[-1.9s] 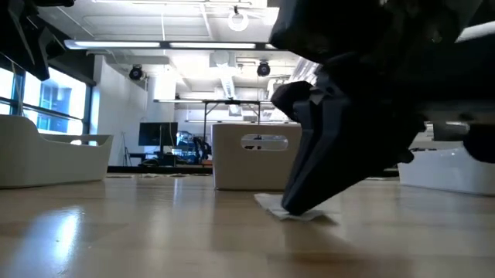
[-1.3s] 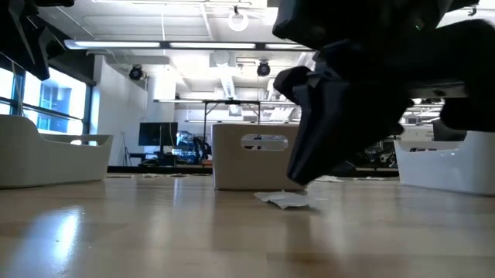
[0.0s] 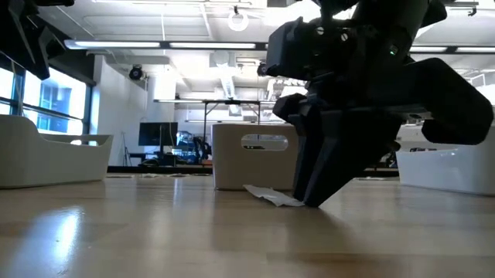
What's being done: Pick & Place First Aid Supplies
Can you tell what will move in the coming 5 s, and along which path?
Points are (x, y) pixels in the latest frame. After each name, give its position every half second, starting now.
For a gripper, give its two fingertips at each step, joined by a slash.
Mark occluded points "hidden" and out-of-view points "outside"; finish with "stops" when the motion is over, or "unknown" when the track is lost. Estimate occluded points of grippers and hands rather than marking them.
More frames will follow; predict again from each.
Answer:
white packet with striped print: (276, 196) (279, 190) (290, 152) (268, 50) (222, 11) (197, 6) (188, 13) (173, 19) (150, 22) (113, 72) (73, 132)
robot's left gripper: (43, 72)/(28, 60) (42, 72)/(26, 60) (40, 74)/(19, 64) (98, 25)/(83, 13) outside outside outside outside (170, 28)/(169, 28) (114, 90)/(114, 90) (84, 139)/(84, 139)
robot's right gripper: (316, 231)/(306, 223) (307, 227)/(307, 226) (299, 155)/(299, 155) (295, 3)/(294, 3) outside outside outside outside outside (251, 18)/(248, 28) (256, 41)/(254, 48)

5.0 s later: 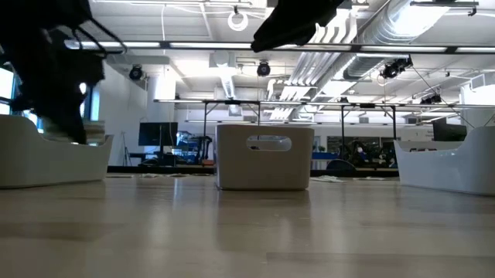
robot's left gripper: (84, 139)/(84, 139) (68, 157)/(70, 156) (77, 142)/(83, 141) (107, 97)/(110, 93) (69, 36)/(57, 22) outside outside outside outside outside outside
robot's right gripper: (256, 41)/(254, 48) (250, 34)/(248, 42) (249, 32)/(248, 42) (250, 31)/(249, 42) (253, 28)/(252, 40) (252, 30)/(252, 42) (246, 40)/(249, 49) (246, 40)/(249, 49) (246, 40)/(249, 49) (245, 38)/(248, 47) (246, 35)/(247, 45)

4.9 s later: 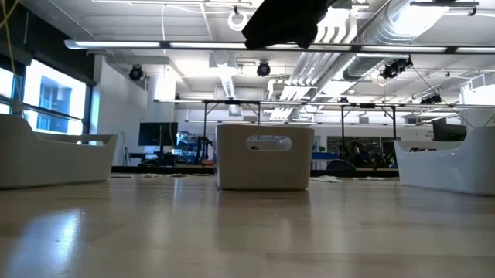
flat white packet: (15, 105) (59, 111) hidden hidden hidden hidden hidden hidden hidden hidden hidden
robot's left gripper: outside (63, 83)/(63, 83) (71, 142)/(71, 142) (70, 140)/(66, 142) (29, 81)/(22, 76) outside outside outside outside outside outside
robot's right gripper: (245, 36)/(247, 45) (254, 19)/(253, 31) outside/(284, 4) outside/(285, 6) (281, 3)/(275, 18) (271, 22)/(266, 31) (265, 31)/(261, 40) stops

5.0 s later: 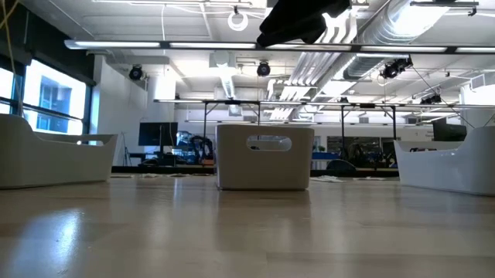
flat white packet: hidden hidden hidden (25, 85) (49, 141) hidden hidden hidden hidden hidden hidden
robot's left gripper: outside outside outside (43, 76)/(43, 76) (46, 134)/(46, 134) (51, 151)/(51, 151) (60, 149)/(51, 149) (59, 68)/(51, 64) outside outside outside
robot's right gripper: (262, 32)/(260, 43) (262, 33)/(260, 43) (261, 36)/(259, 45) (259, 36)/(258, 45) (266, 26)/(264, 38) (270, 34)/(267, 44) (273, 36)/(270, 46) (270, 42)/(268, 51) (265, 48)/(265, 56) stops

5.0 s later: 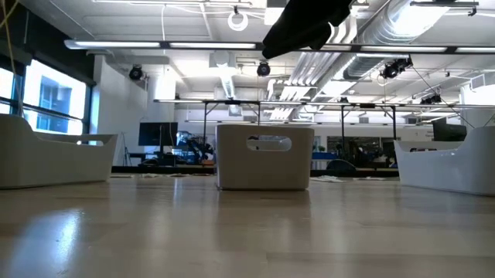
thin white sachet: hidden hidden hidden hidden (125, 101) (212, 86) hidden hidden hidden hidden hidden
robot's left gripper: outside outside outside outside (82, 110)/(82, 110) (212, 90)/(212, 90) (249, 133)/(249, 133) (251, 167)/(251, 167) (247, 175)/(247, 175) (257, 152)/(257, 155) (223, 112)/(221, 112)
robot's right gripper: (265, 47)/(265, 56) (265, 47)/(265, 55) (264, 45)/(263, 54) (260, 41)/(260, 50) (290, 46)/(285, 55) (346, 51)/(338, 58) (355, 47)/(349, 54) (341, 57)/(337, 62) (337, 61)/(334, 65) (337, 61)/(334, 65) (350, 76)/(346, 77)

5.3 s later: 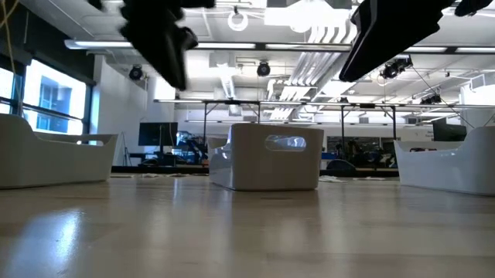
small square white packet: hidden hidden hidden hidden hidden hidden (27, 112) (90, 89) (153, 66) (193, 61) (217, 69)
robot's left gripper: (183, 88)/(176, 84) outside outside outside outside outside (32, 96)/(32, 96) (139, 72)/(139, 72) (164, 51)/(164, 51) (181, 29)/(181, 29) (181, 28)/(181, 28)
robot's right gripper: (346, 80)/(342, 80) (340, 83)/(336, 81) (351, 85)/(345, 87) (363, 82)/(355, 84) (363, 81)/(354, 82) (355, 72)/(347, 75) (296, 16)/(290, 28) (255, 54)/(255, 59) (213, 54)/(218, 57) (195, 38)/(201, 45) (199, 44)/(199, 44)

